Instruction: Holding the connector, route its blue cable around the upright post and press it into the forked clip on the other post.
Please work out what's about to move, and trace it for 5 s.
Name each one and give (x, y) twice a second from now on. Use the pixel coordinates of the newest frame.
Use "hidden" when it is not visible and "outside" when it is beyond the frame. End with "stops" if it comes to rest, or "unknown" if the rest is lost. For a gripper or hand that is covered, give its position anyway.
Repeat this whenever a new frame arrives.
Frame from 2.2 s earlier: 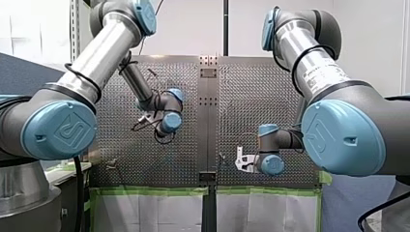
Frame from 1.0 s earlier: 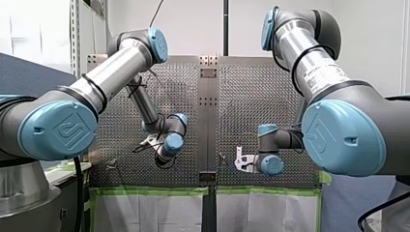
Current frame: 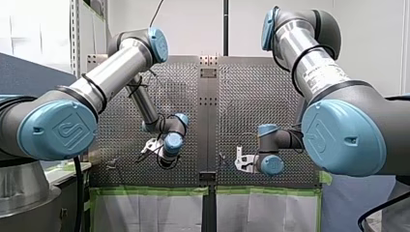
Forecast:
robot's left gripper: (167, 163) (172, 162) (171, 164) (171, 162) (167, 161) (168, 161) (169, 163) (173, 162) (167, 164) (172, 166) (175, 167)

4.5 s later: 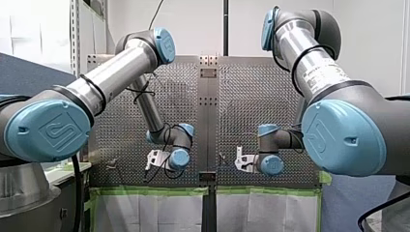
thin blue cable with connector: (179, 156) (179, 156) (179, 156) (179, 156) (179, 156) (181, 156) (183, 157) (185, 158) stops
robot's left gripper: (172, 166) (175, 167) (176, 174) (182, 178) (188, 179) (190, 178) (193, 173) (199, 176) (207, 173) (211, 167) (209, 167)

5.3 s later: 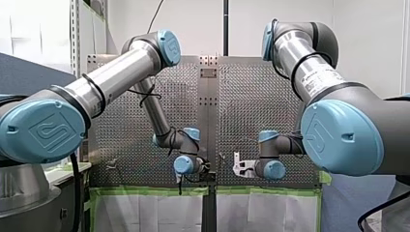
robot's left gripper: (207, 166) (202, 167) (198, 166) (193, 167) (199, 168) (202, 168) (203, 166) (203, 164) (205, 164) (207, 164) (209, 166)
robot's right gripper: (245, 166) (243, 166) (242, 166) (243, 167) (244, 167) (245, 167) (248, 166) (251, 164) (255, 164) (257, 163) (258, 165)

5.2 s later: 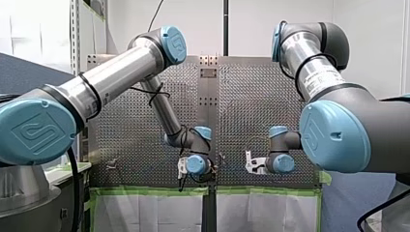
robot's left gripper: (210, 167) (212, 164) (214, 161) (215, 165) (215, 160) (212, 160) (211, 165) (216, 158) (221, 165) stops
robot's right gripper: (260, 166) (261, 161) (259, 158) (259, 156) (261, 155) stops

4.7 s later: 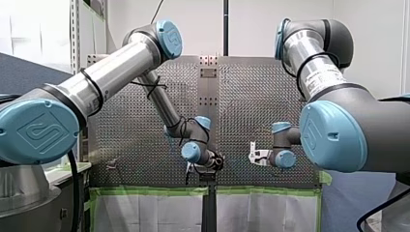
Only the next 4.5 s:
robot's left gripper: (222, 165) (219, 163) (217, 152) (212, 141) (206, 131) (198, 123) (190, 116) (182, 114) (175, 119) (172, 133)
robot's right gripper: (263, 156) (263, 156) (263, 156) (263, 157) (263, 158) (262, 158) (261, 156) (260, 156) (260, 156) (262, 145)

